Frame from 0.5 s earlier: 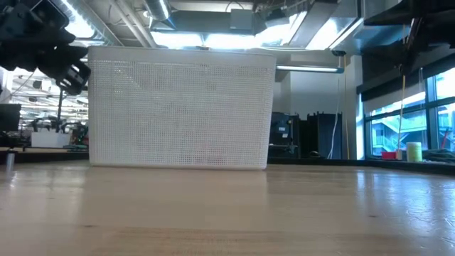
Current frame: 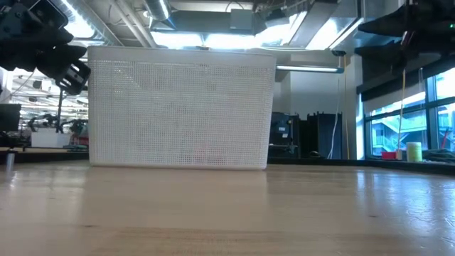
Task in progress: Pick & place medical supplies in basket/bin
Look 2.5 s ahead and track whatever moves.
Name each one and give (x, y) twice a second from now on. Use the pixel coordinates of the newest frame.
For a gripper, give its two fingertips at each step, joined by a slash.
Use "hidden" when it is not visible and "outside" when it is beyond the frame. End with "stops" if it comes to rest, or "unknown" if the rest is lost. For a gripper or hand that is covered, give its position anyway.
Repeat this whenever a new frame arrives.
robot's right gripper: (356, 27)/(353, 49) (349, 60)/(347, 78) stops

